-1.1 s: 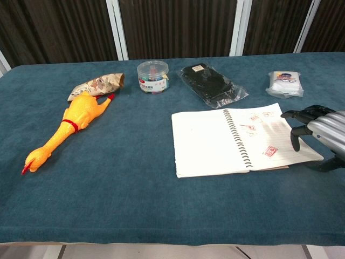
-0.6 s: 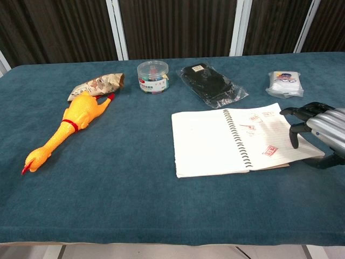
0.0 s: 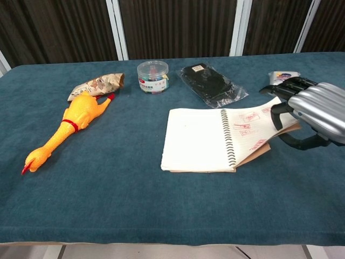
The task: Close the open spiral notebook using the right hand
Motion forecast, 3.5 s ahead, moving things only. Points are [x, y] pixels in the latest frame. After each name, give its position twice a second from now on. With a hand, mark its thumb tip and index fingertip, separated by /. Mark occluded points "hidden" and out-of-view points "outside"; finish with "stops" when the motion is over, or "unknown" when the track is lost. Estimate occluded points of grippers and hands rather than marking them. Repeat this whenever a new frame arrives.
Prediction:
spiral notebook with tan cover: [226, 137] [211, 136] [205, 133] [200, 133] [198, 137] stops
silver and black robot hand: [279, 134]/[279, 129] [251, 128]/[247, 120] [223, 137]/[214, 124] [198, 136]/[187, 119] [190, 128]/[172, 100] [221, 118]/[199, 67] [287, 109]/[264, 38] outside

